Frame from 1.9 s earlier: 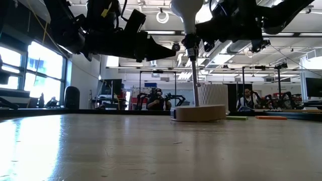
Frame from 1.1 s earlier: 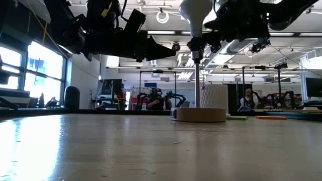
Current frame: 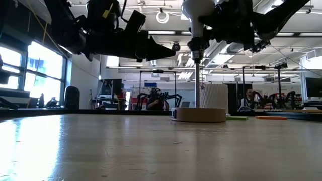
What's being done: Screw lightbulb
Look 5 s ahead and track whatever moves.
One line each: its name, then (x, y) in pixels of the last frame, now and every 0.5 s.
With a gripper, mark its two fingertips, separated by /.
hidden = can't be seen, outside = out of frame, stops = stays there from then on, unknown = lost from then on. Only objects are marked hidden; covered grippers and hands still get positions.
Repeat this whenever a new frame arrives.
white lightbulb: (197, 14) (192, 13) (190, 13) (197, 15) (197, 15) (195, 14) (196, 15) (197, 16) (195, 16) (190, 17) (192, 19)
robot's right gripper: (197, 19)/(189, 29) (190, 23)/(186, 30) (186, 33)/(186, 37) (190, 35)/(195, 39) (189, 39)/(194, 43) (195, 26)/(199, 33) (201, 29)/(198, 37) (201, 21)/(191, 32) (197, 26)/(191, 33) (189, 31)/(187, 36) (189, 38)/(191, 41)

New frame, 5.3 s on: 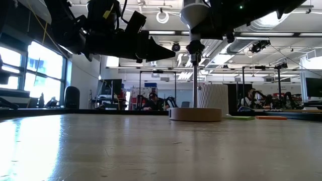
robot's right gripper: (192, 38)/(195, 41) (189, 43)/(195, 47) (193, 34)/(199, 40) (210, 24)/(208, 34) (200, 29)/(194, 38) (196, 28)/(189, 37) (191, 32)/(188, 37) (187, 38)/(187, 42) (190, 40)/(194, 42) (192, 42)/(197, 45) (190, 43)/(198, 47)

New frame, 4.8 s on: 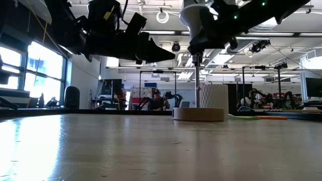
white lightbulb: (195, 20) (198, 20) (199, 20) (199, 20) (199, 20) (199, 20) (199, 20) (199, 20) (199, 20) (201, 20) (205, 21)
lamp stand with round wooden base: (198, 89) (199, 89) (200, 89) (200, 89) (200, 89) (200, 89) (200, 89) (200, 89) (200, 89) (203, 89) (207, 89)
robot's left gripper: (173, 57)/(174, 56) (173, 58)/(174, 58) (173, 59)/(174, 58) (173, 60)/(174, 59) (173, 59)/(174, 59) (173, 59)/(174, 59) (173, 59)/(174, 58) (173, 61)/(174, 61) (186, 80)/(188, 80) (202, 81)/(204, 81) (204, 79)/(206, 79)
robot's right gripper: (191, 44)/(197, 47) (194, 34)/(201, 38) (202, 33)/(206, 40) (219, 45)/(221, 54) (218, 46)/(219, 53) (225, 41)/(224, 52) (223, 48)/(221, 58) (217, 50)/(218, 55) (223, 31)/(226, 39) (226, 24)/(230, 32) (224, 30)/(228, 37)

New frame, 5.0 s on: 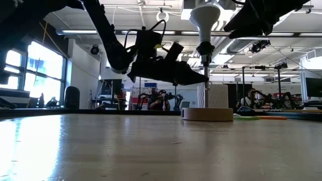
white lightbulb: (205, 21) (205, 21) (201, 16) (183, 14) (165, 11) (161, 12) stops
lamp stand with round wooden base: (207, 89) (207, 89) (203, 87) (184, 87) (165, 87) (160, 88) stops
robot's left gripper: (204, 79)/(206, 79) (210, 80)/(212, 80) (206, 82)/(207, 82) (181, 83)/(181, 83) (166, 85)/(166, 85) (160, 89)/(161, 89) (146, 102)/(147, 104) (123, 89)/(123, 89) (141, 35)/(141, 33) (156, 36)/(155, 33) (161, 29)/(159, 25)
robot's right gripper: (224, 30)/(228, 37) (222, 27)/(227, 35) (222, 26)/(226, 34) (217, 28)/(223, 36) (216, 27)/(221, 35) (213, 30)/(219, 38) (185, 24)/(193, 31) (174, 18)/(181, 26) (170, 8)/(174, 20) (169, 13)/(172, 23) (161, 15)/(166, 22)

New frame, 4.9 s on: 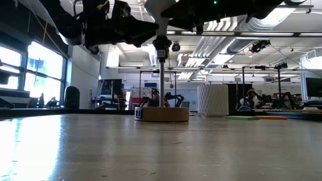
white lightbulb: (161, 12) (163, 10) (164, 10) (166, 13) (166, 17) (166, 17) (166, 17) (167, 18) (167, 17) (167, 14) (171, 11)
robot's left gripper: (160, 30)/(158, 26) (162, 25)/(160, 20) (163, 24)/(160, 18) (161, 37)/(159, 32) (162, 39)/(160, 34) (160, 52)/(159, 49) (157, 71)/(157, 72) (168, 79)/(169, 80) (174, 81)/(174, 81) stops
robot's right gripper: (161, 14)/(166, 22) (161, 21)/(164, 26) (163, 22)/(163, 28) (167, 23)/(166, 29) (168, 28)/(167, 34) (171, 35)/(170, 40) (167, 29)/(175, 35) (161, 30)/(172, 36) (162, 33)/(170, 37) (161, 31)/(165, 34) (170, 27)/(166, 32)

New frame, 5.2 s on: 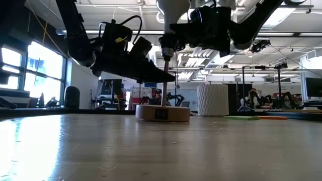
white lightbulb: (173, 11) (169, 11) (167, 11) (166, 11) (164, 12) stops
robot's right gripper: (169, 27)/(164, 31) (167, 30)/(161, 36) (168, 24)/(162, 31) (171, 29)/(173, 35) (159, 23)/(170, 31) (157, 29)/(167, 30) (155, 31)/(161, 32) (154, 29)/(156, 32) (164, 24)/(161, 29) (161, 28)/(156, 34) (164, 27)/(157, 37)

